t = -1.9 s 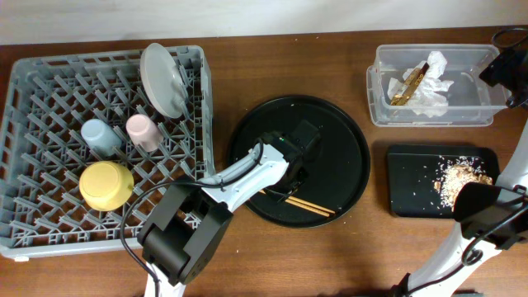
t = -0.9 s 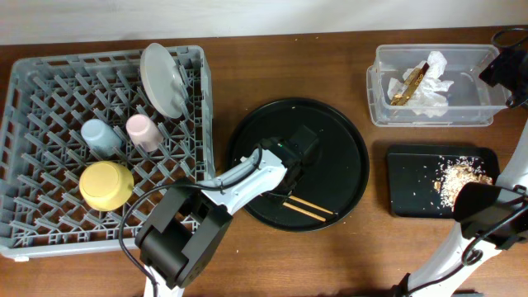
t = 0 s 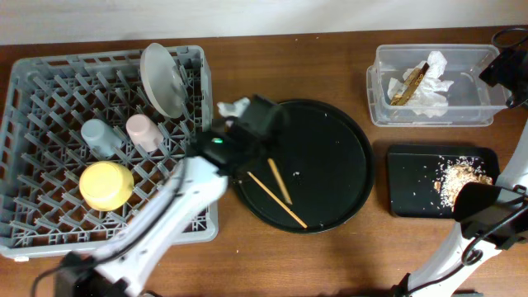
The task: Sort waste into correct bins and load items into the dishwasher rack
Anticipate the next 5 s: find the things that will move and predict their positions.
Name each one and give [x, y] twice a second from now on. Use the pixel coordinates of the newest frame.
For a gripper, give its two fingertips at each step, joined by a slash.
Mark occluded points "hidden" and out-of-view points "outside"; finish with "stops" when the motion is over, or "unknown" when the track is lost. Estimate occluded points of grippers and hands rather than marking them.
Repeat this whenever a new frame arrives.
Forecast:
wooden chopstick: [270, 160] [206, 131] [187, 118] [198, 125] stops
wooden chopstick: [271, 195] [271, 195] [271, 195] [271, 195] [271, 195] [271, 195] [271, 195] [271, 195] [271, 195] [266, 179] [249, 127]
robot's left gripper: [263, 145]/[263, 145] [193, 101]/[193, 101] [184, 104]/[184, 104] [179, 106]/[195, 104] [206, 117]/[221, 116] [262, 160]/[263, 160] [262, 197]/[285, 179] [266, 197]/[277, 187] [270, 194]/[272, 191] [271, 183]/[271, 183] [210, 109]/[213, 108]

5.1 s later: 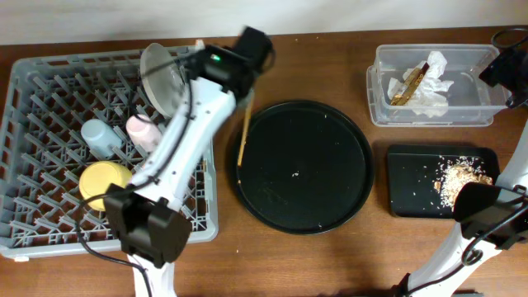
wooden chopstick: [247, 120] [292, 132] [304, 133] [305, 133] [301, 133] [297, 133] [250, 120] [203, 107] [192, 124] stops
robot's left gripper: [202, 100]/[206, 100] [225, 102]/[242, 105] [294, 129]/[312, 135] [296, 117]/[316, 120] [304, 128]/[309, 129] [298, 127]/[298, 127] [201, 78]/[201, 78] [196, 100]/[197, 100] [190, 103]/[200, 103] [248, 102]/[286, 106] [319, 127]/[342, 141]

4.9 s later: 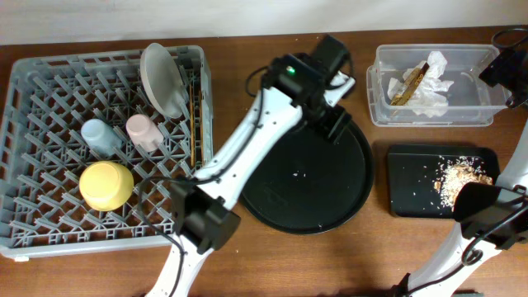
robot's left gripper: [312, 120]/[341, 134] [288, 131]/[324, 149] [230, 108]/[280, 124] [199, 150]/[250, 169] [213, 157]/[253, 179] [214, 173]/[247, 201] [159, 185]/[202, 193] [120, 194]/[165, 189] stops

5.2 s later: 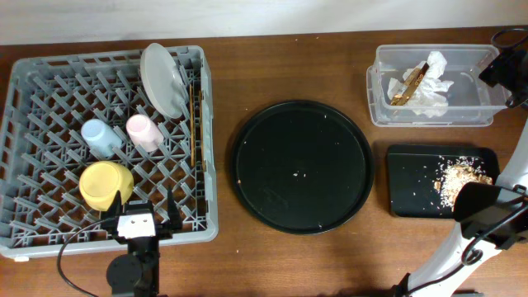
robot's right gripper: [495, 86]/outside [495, 86]/outside [494, 77]/outside [509, 96]/outside [522, 143]/outside [404, 161]/[442, 167] [374, 171]/[407, 170] [369, 180]/[409, 179] [372, 181]/[414, 179] stops

